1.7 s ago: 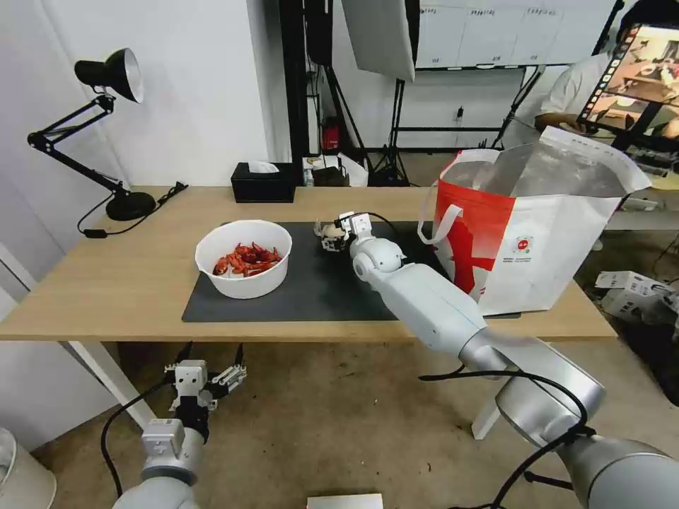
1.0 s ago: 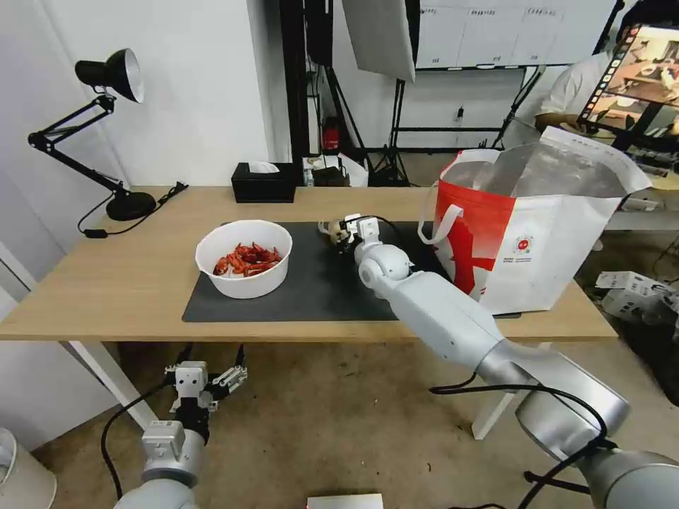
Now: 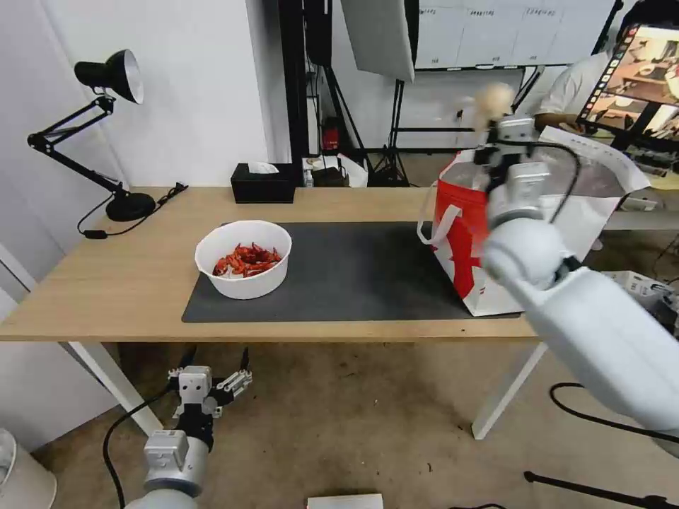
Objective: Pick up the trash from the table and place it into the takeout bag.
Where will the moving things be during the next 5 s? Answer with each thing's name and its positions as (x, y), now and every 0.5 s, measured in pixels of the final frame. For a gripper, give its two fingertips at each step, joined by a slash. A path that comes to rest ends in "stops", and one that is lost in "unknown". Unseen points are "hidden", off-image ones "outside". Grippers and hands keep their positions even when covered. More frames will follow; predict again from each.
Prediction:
crumpled tissue: (491, 104) (495, 149) hidden hidden hidden hidden hidden hidden hidden hidden hidden
left gripper: (196, 345)/(247, 347) (199, 345)/(250, 347) (202, 346)/(252, 349) (202, 341)/(253, 343) (202, 340)/(253, 342) (203, 347)/(254, 348) (199, 340)/(250, 341) (183, 304)/(233, 304) (193, 282)/(226, 278) (217, 273)/(229, 262) (221, 279)/(240, 266)
right gripper: (489, 119)/(498, 116) (493, 144)/(507, 138) (487, 158)/(523, 145) (460, 173)/(510, 165) (443, 227)/(495, 224) (439, 317)/(490, 310) (430, 333)/(478, 325) stops

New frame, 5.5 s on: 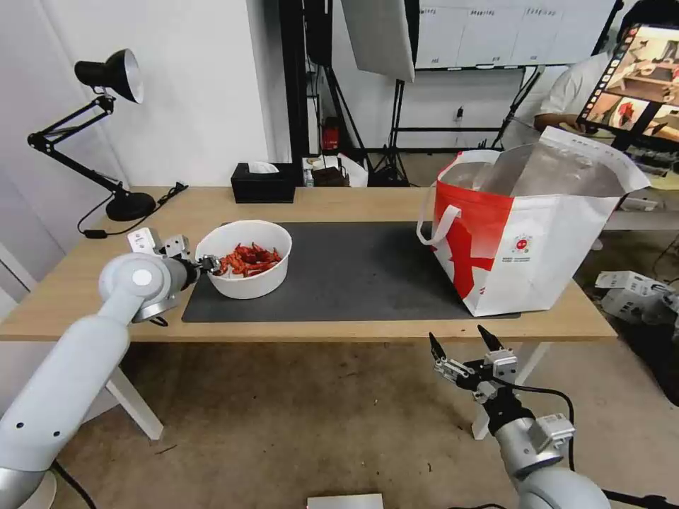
white bowl with crayfish shells: (244, 259) (250, 257) (249, 222) (270, 182) (345, 136) (416, 119) (468, 131) (520, 142) (514, 166) (493, 190) (485, 196)
left gripper: (215, 276)/(227, 269) (217, 267)/(223, 263) (214, 231)/(218, 228) (232, 192)/(235, 188) (302, 140)/(305, 137) (373, 119)/(376, 116) (428, 126)/(431, 123) (483, 134)/(486, 130) (492, 150)/(496, 146) (491, 156)/(520, 151) (421, 172)/(459, 170)

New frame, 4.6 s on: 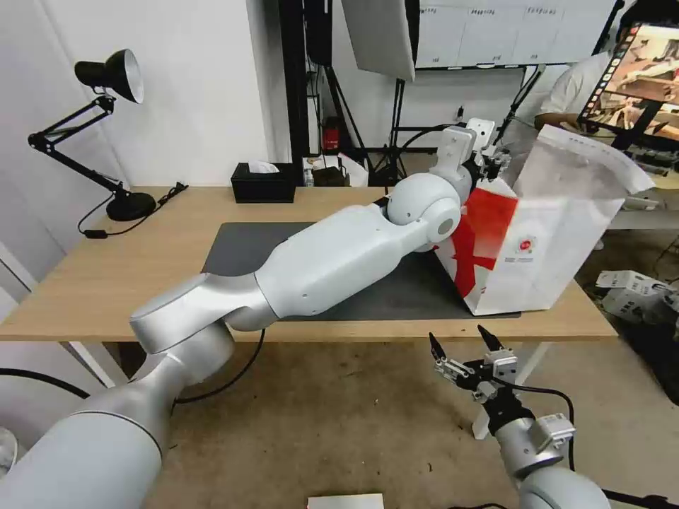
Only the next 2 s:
left gripper: (490, 157)/(526, 152) (403, 176)/(442, 174) (316, 195)/(358, 197) (215, 271)/(263, 276) (191, 322)/(240, 320)

